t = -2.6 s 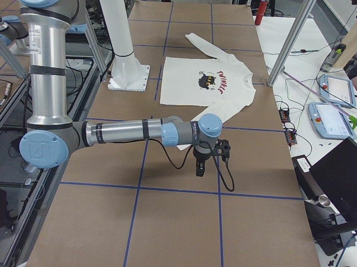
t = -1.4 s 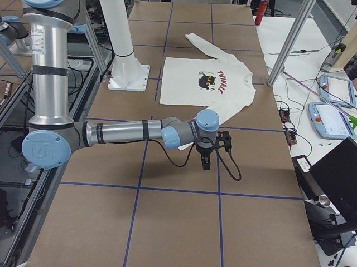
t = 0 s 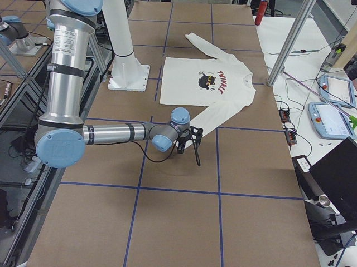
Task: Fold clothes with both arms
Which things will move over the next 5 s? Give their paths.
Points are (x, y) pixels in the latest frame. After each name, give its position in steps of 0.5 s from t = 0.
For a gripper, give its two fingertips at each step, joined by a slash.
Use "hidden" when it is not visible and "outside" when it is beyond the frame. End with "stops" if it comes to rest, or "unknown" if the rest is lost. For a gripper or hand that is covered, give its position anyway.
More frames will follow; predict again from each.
robot's left gripper: outside outside outside outside outside outside outside outside (205, 5)/(202, 9) (198, 14)/(197, 17) (193, 24)/(192, 27)
robot's right gripper: (186, 141)/(182, 152) (183, 146)/(180, 154) (181, 147)/(180, 148) (184, 127)/(184, 127) (204, 91)/(204, 91) (213, 64)/(213, 64) (204, 53)/(204, 53) (202, 49)/(201, 51) (208, 43)/(205, 50) (217, 51)/(213, 61) (223, 65)/(219, 76)

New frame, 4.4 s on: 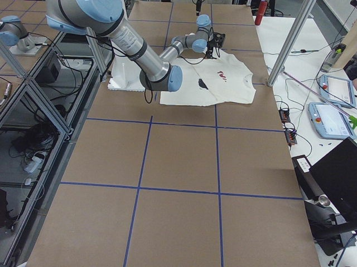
robot's left gripper: (199, 13)/(198, 16) (193, 22)/(193, 26) (191, 27)/(190, 31) (193, 28)/(193, 33) (192, 31)/(192, 35) (191, 33)/(191, 36) (192, 35)/(192, 36) (194, 36)/(194, 36) (208, 43)/(208, 43) (211, 69)/(211, 69) (206, 89)/(206, 90)
robot's right gripper: (216, 48)/(212, 59) (222, 63)/(218, 75) (224, 69)/(220, 80) (223, 70)/(219, 81) (222, 70)/(218, 81) (221, 70)/(218, 82) (221, 71)/(217, 82) (219, 72)/(215, 84) (218, 76)/(214, 90) stops

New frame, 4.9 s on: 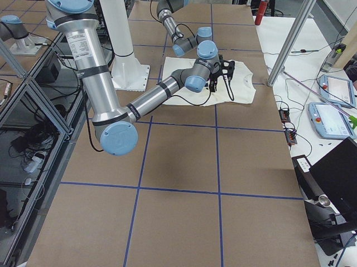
robot's left gripper: (207, 86)/(207, 87) (205, 89)/(205, 90) (209, 66)/(211, 67) (208, 55)/(209, 56) (208, 54)/(209, 55) (208, 54)/(209, 56) (207, 55)/(209, 56) (206, 53)/(208, 55) (188, 53)/(191, 55) (173, 54)/(176, 58) (167, 56)/(170, 60)
robot's right gripper: (218, 75)/(215, 90) (219, 76)/(216, 91) (208, 81)/(203, 94) (179, 85)/(173, 95) (172, 93)/(166, 101) (167, 97)/(162, 104) (164, 100)/(161, 104) (161, 100)/(161, 100) (161, 95)/(161, 95) stops

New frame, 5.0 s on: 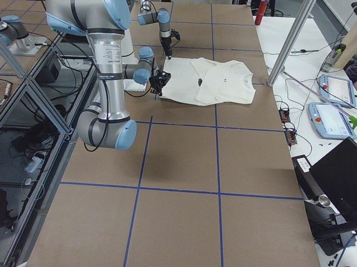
white long-sleeve shirt: (207, 81) (207, 81) (204, 80) (198, 78) (205, 79) (211, 80) (213, 80) stops
robot's left gripper: (167, 56)/(170, 60) (168, 58)/(168, 59) (165, 55)/(165, 55) (156, 50)/(157, 50) (185, 47)/(185, 47) (209, 49)/(209, 49) (216, 54)/(216, 54) (218, 56)/(218, 56) (219, 51)/(220, 52) (215, 46)/(216, 47) (215, 46)/(216, 47)
robot's right gripper: (161, 96)/(161, 96) (161, 96)/(161, 96) (160, 95)/(160, 95) (154, 86)/(154, 87) (180, 78)/(180, 78) (209, 87)/(209, 87) (225, 97)/(225, 97) (229, 101)/(228, 101) (228, 98)/(228, 99) (220, 91)/(218, 97) (210, 95)/(206, 103)

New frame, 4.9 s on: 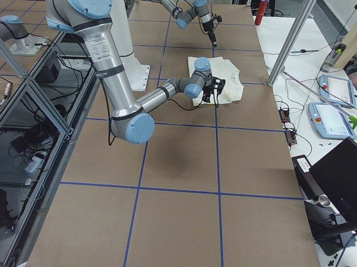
white long-sleeve shirt: (215, 81) (215, 81) (215, 81) (215, 81) (212, 82) (199, 86) (186, 90) (180, 92) (178, 92) stops
robot's left gripper: (215, 46)/(216, 47) (215, 45)/(216, 47) (215, 45)/(216, 46) (215, 45)/(216, 46) (215, 45)/(216, 46) (217, 43)/(218, 44) (219, 40)/(220, 41) (210, 42)/(212, 43) (190, 55)/(192, 56) (184, 61)/(187, 63) (185, 64)/(187, 66)
robot's right gripper: (213, 94)/(209, 102) (202, 93)/(196, 101) (197, 96)/(192, 103) (198, 100)/(194, 106) (196, 102)/(196, 102) (183, 95)/(183, 96) (153, 82)/(153, 83) (145, 80)/(142, 85) (169, 82)/(162, 93) (180, 86)/(173, 98) (182, 87)/(175, 99)

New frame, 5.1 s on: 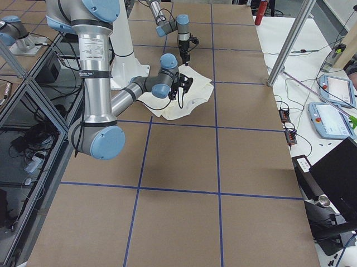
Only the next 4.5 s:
white long-sleeve shirt: (176, 93) (176, 93) (176, 93) (187, 88) (198, 84) (207, 80) stops
robot's left gripper: (184, 64)/(187, 66) (184, 64)/(186, 66) (185, 65)/(185, 65) (195, 59)/(195, 59) (221, 57)/(221, 58) (236, 59)/(236, 60) (230, 52)/(231, 54) stops
robot's right gripper: (182, 87)/(175, 99) (182, 87)/(176, 98) (182, 87)/(176, 98) (185, 86)/(179, 97) (187, 82)/(181, 94) (187, 77)/(181, 89) (186, 72)/(180, 83) (181, 73)/(174, 82) (179, 75)/(173, 84) (178, 79)/(173, 86)

